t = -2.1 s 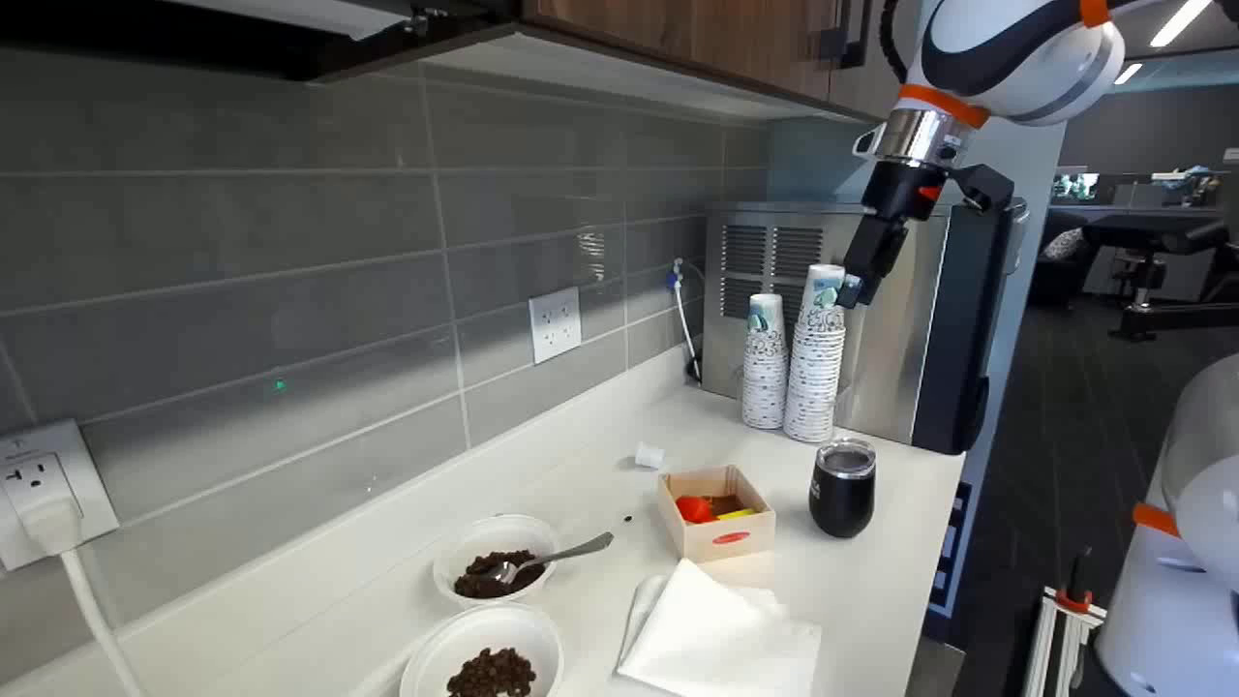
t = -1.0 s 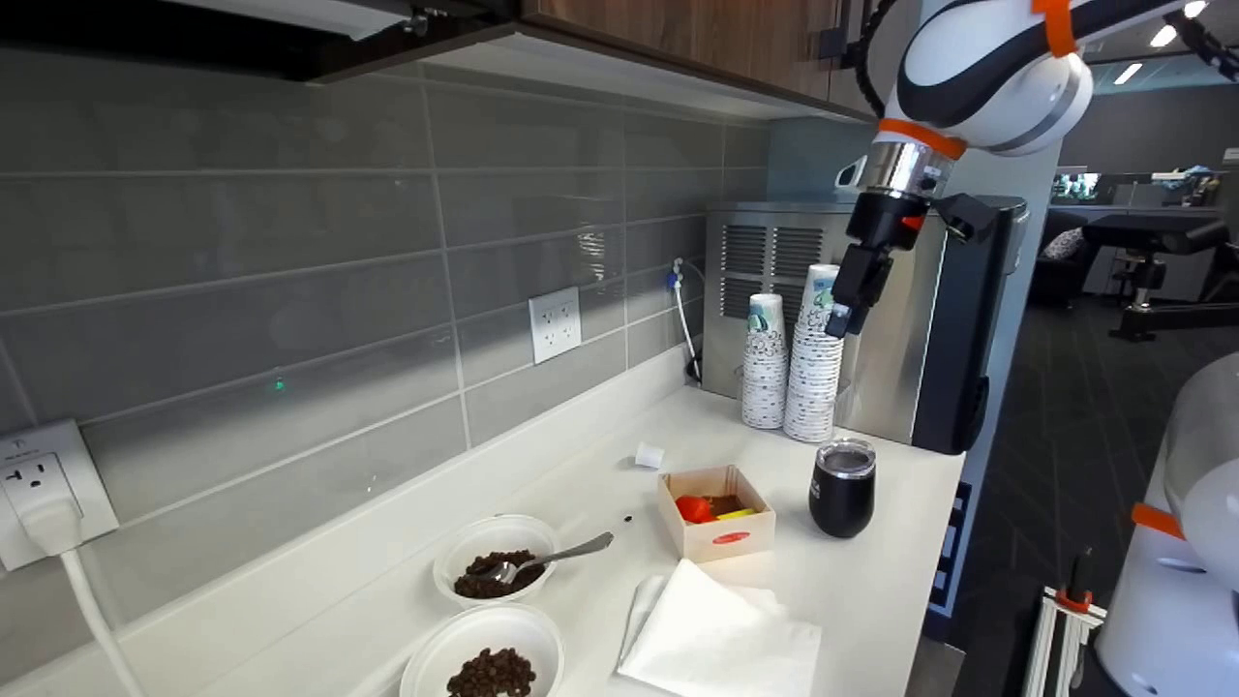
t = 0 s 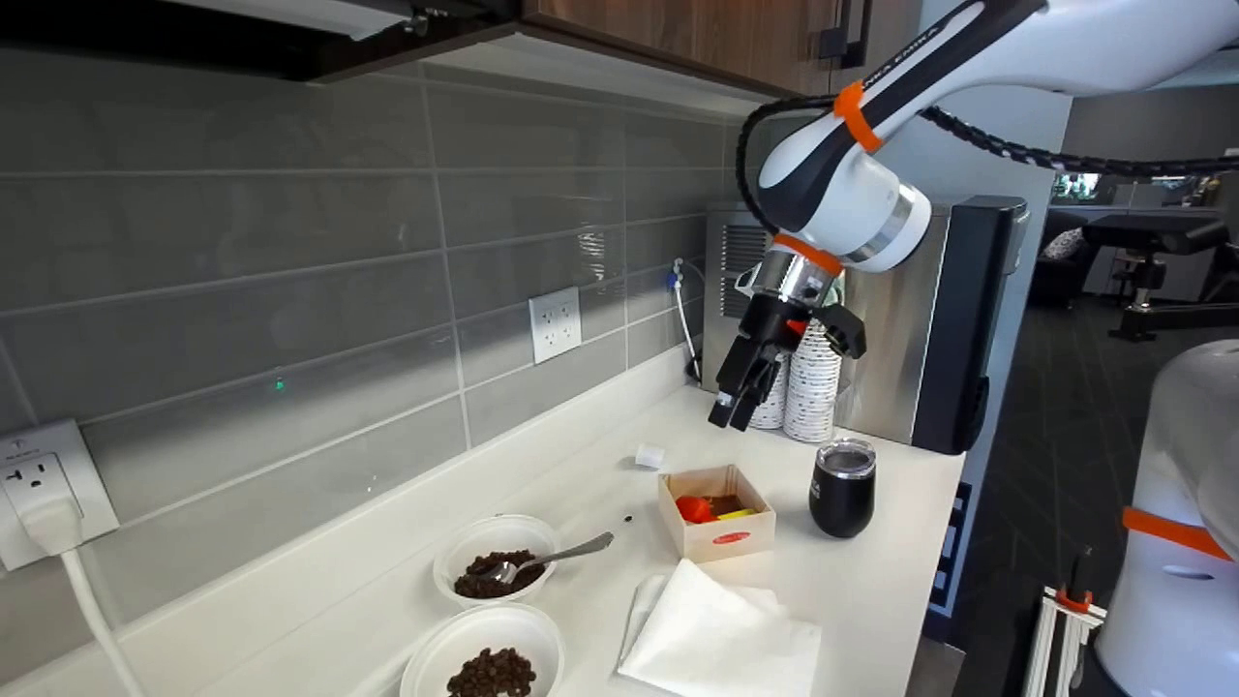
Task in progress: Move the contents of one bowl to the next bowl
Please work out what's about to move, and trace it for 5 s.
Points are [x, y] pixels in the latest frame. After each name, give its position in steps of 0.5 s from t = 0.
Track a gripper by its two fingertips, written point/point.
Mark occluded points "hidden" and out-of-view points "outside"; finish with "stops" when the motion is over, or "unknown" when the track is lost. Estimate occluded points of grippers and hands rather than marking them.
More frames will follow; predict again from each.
metal spoon: [538, 560] [538, 560] [538, 560] [538, 560] [538, 560] [538, 560] [537, 560] [520, 565] [521, 563] [526, 543] [515, 530]
gripper: [737, 430]/[719, 427] [681, 468]/[665, 464] [647, 511]/[631, 511] [629, 547]/[613, 547] [611, 557]/[594, 556] [600, 563]/[583, 561] [590, 573]/[583, 572] [586, 574]/[585, 574] [590, 568]/[589, 568] [593, 539]/[592, 539] [577, 538]/[576, 539]

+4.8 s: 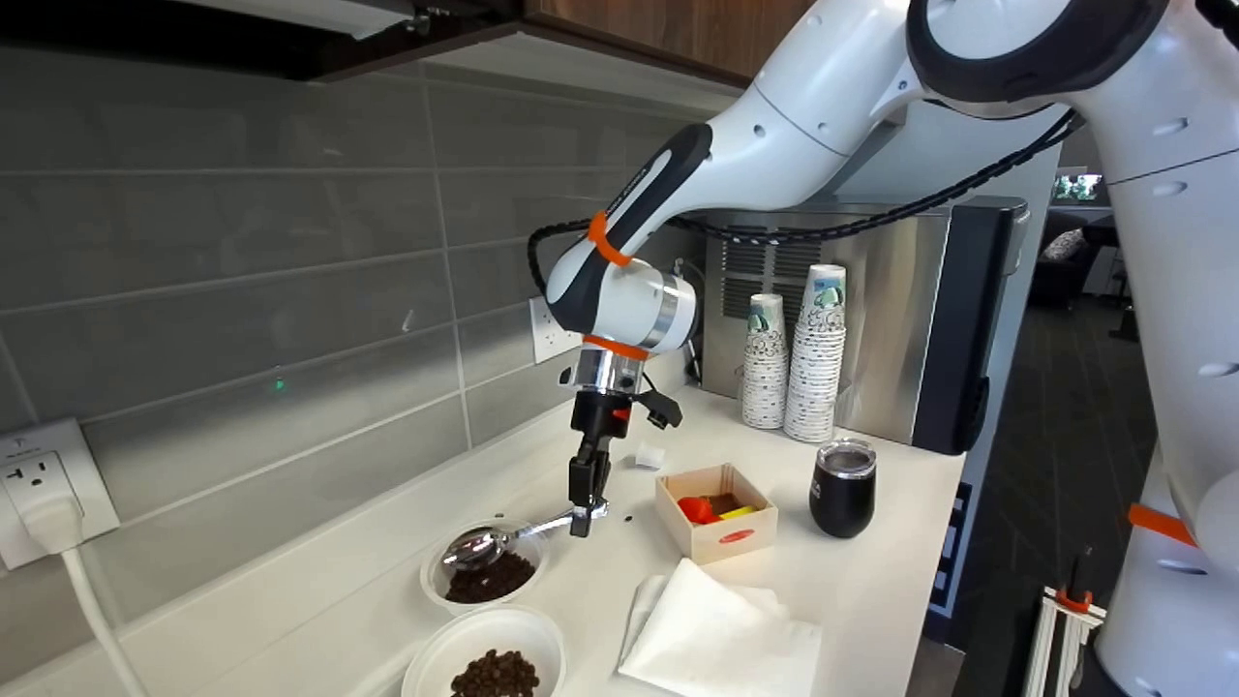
gripper: [583, 536]/[582, 536] [572, 531]/[571, 532] [578, 529]/[577, 530] [575, 552]/[575, 554] [569, 537]/[569, 539] [586, 535]/[586, 537] [586, 515]/[586, 517] [587, 511]/[587, 513] [587, 520]/[586, 522] [582, 513]/[582, 515] [582, 527]/[581, 529]

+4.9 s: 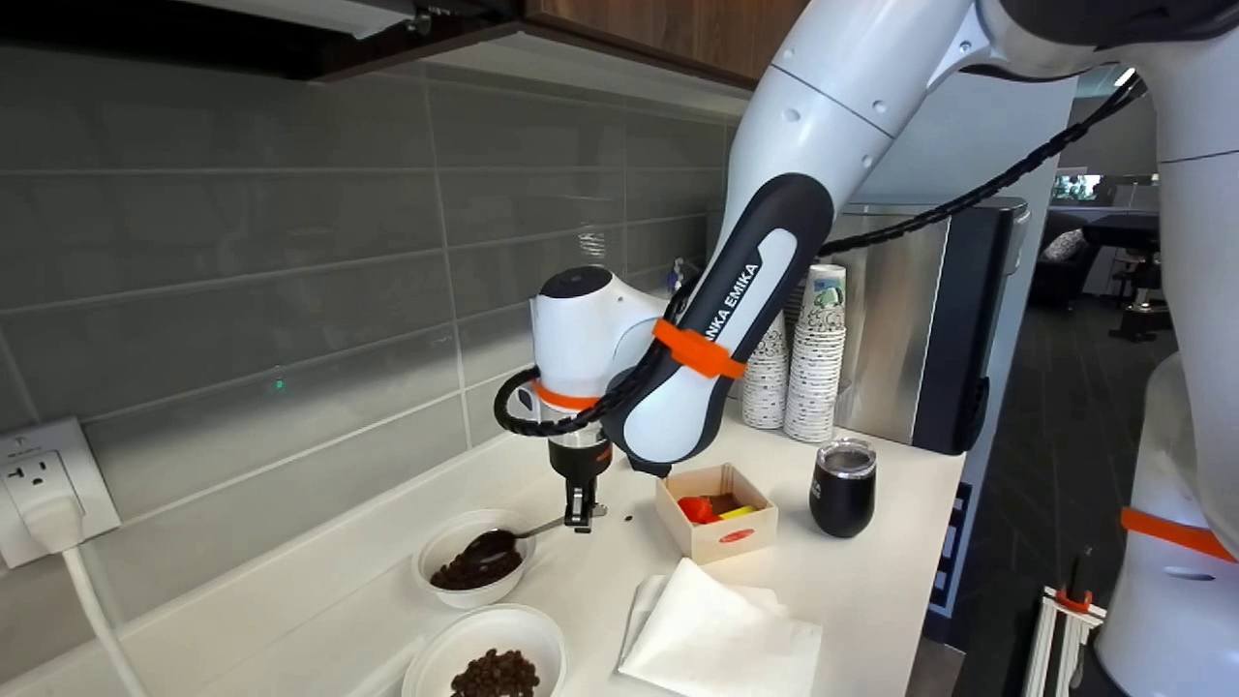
metal spoon: [523, 536] [519, 545] [521, 563] [525, 577] [529, 590] [525, 612] [523, 629] [525, 639] [532, 651] [533, 656] [525, 644]
white bowl with dark beans: [474, 558] [472, 565] [472, 589] [474, 610] [476, 631] [475, 651] [474, 663] [473, 668] [469, 678] stops
white bowl with dark beans: [484, 670] [485, 671] [494, 691] [508, 693] [523, 695] hidden hidden hidden hidden hidden hidden
gripper: [583, 526]/[583, 529] [580, 536]/[579, 539] [589, 554]/[588, 556] [601, 560]/[600, 562] [604, 572]/[604, 574] [604, 585]/[603, 586] [605, 596]/[604, 597] [610, 599]/[609, 599] [618, 613]/[618, 613] [616, 619]/[616, 619] [619, 604]/[618, 603]

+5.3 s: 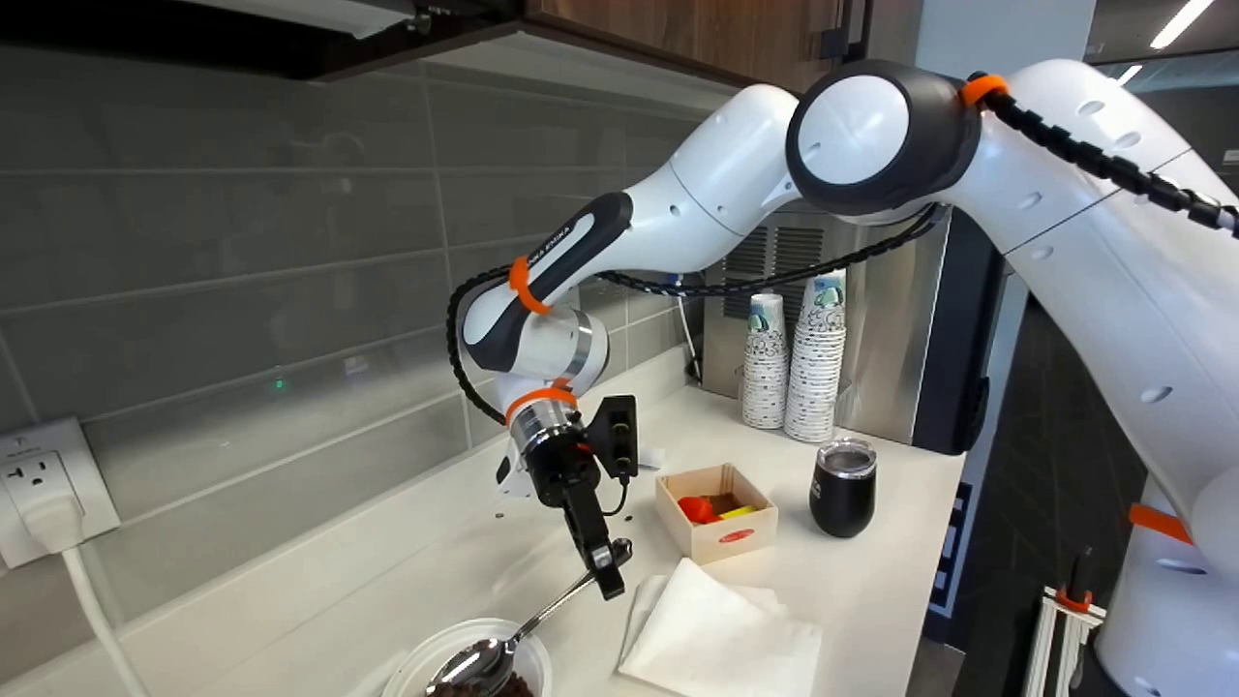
metal spoon: [519, 633] [528, 642] [547, 660] [554, 684] [564, 690] [566, 690] [565, 686] [574, 685] [583, 691] [579, 694] [562, 690]
gripper: [620, 594]/[620, 592] [631, 600]/[631, 598] [646, 619]/[646, 617] [650, 645]/[650, 644] [658, 652]/[658, 651] [660, 660]/[661, 660] [660, 648]/[661, 649] [674, 648]/[675, 648] [683, 666]/[684, 666] [670, 684]/[672, 685] [657, 675]/[658, 677]

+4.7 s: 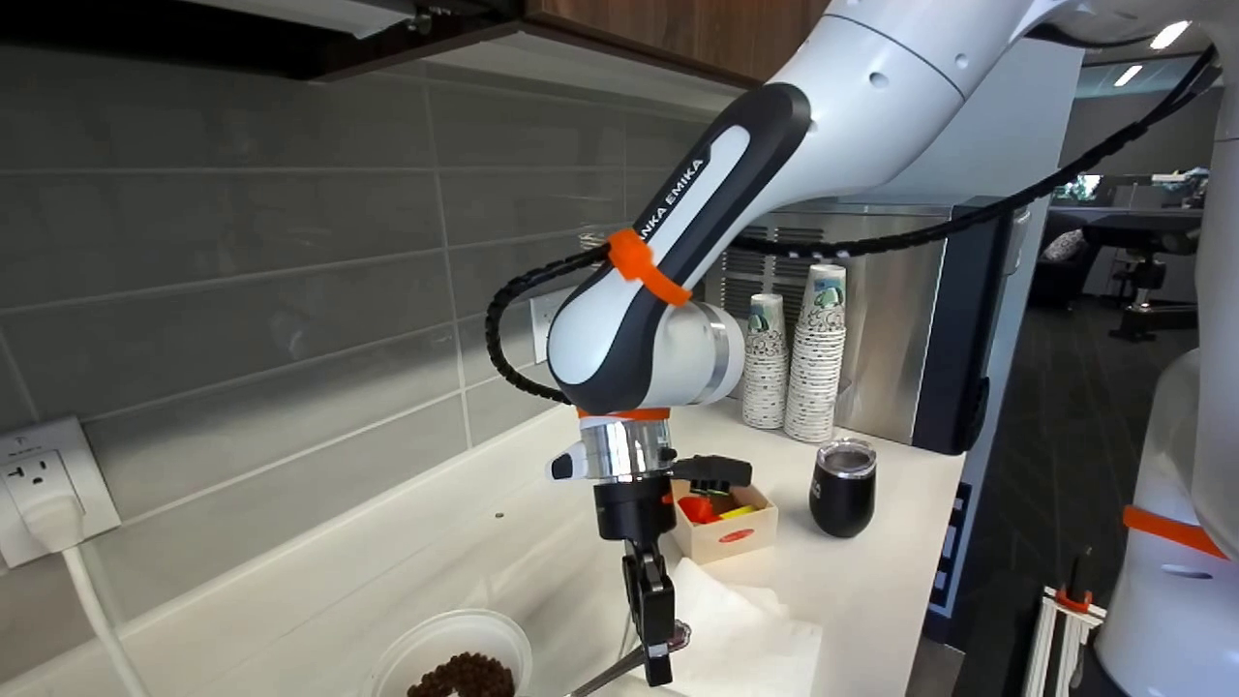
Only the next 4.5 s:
metal spoon: [573, 693] [553, 685] [540, 654] [521, 654] [501, 653] [491, 650] stops
gripper: [663, 679]/[663, 681] [653, 677]/[654, 678] [651, 650]/[652, 651] [616, 643]/[617, 644] [594, 651]/[594, 651] [582, 643]/[581, 644] [575, 640]/[574, 642] [569, 627]/[563, 638] [571, 591]/[563, 602] [610, 564]/[607, 581]

